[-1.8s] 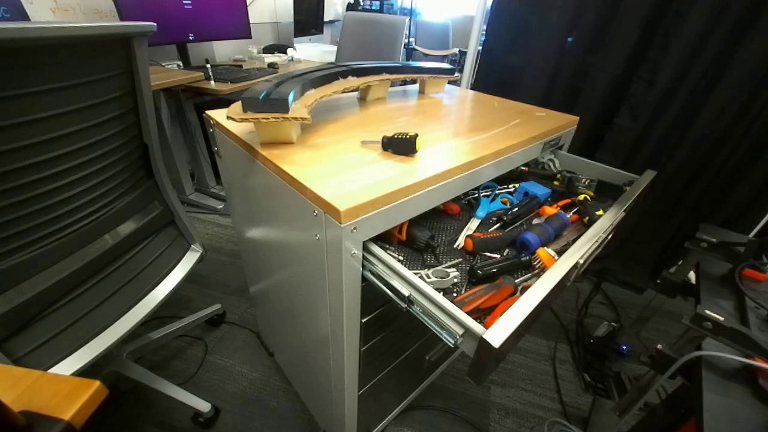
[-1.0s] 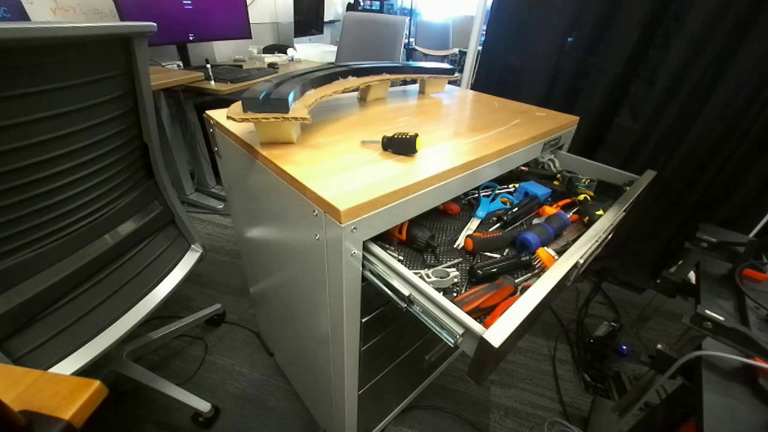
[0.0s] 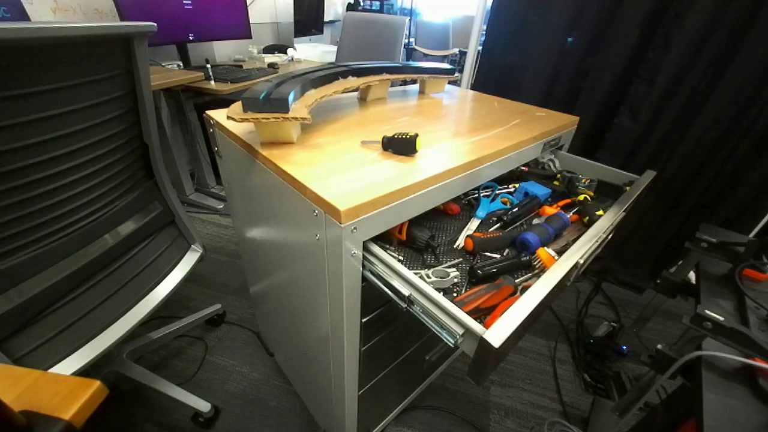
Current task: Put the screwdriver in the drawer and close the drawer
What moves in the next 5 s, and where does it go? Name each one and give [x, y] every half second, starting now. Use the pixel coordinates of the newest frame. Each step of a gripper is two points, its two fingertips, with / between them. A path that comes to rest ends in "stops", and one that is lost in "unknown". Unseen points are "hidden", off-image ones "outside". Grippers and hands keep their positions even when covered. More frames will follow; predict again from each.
stubby black and yellow screwdriver: [397, 144] [397, 144] [397, 144] [397, 144] [397, 144] [397, 144] [397, 144] [397, 140] [428, 184] [465, 184] [485, 226]
gripper: outside outside outside [596, 13]/outside [501, 86]/[488, 93] [452, 114]/[432, 128] [423, 125]/[402, 141] [408, 131]/[399, 140] [435, 176]/[430, 186] [487, 188]/[488, 199] [500, 114]/[500, 126]

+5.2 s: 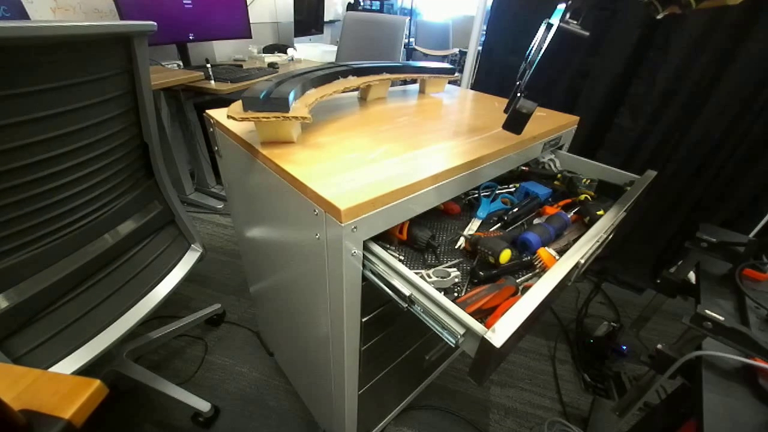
stubby black and yellow screwdriver: [491, 248] [440, 258] [440, 258] [440, 258] [440, 258] [434, 254] [406, 235] hidden hidden hidden hidden
metal tool drawer with black front: [504, 240] [504, 240] [504, 240] [504, 240] [504, 240] [497, 236] [463, 216] [434, 199] [421, 191] [414, 188] [413, 187]
gripper: [509, 116]/[509, 131] [603, 120]/[623, 142] [705, 173]/[731, 208] [645, 239]/[657, 280] [616, 296]/[624, 317] [562, 288]/[563, 289] [495, 283]/[496, 287] [433, 294]/[434, 297] [408, 294]/[409, 297] [391, 299]/[391, 303] [415, 297]/[417, 310]

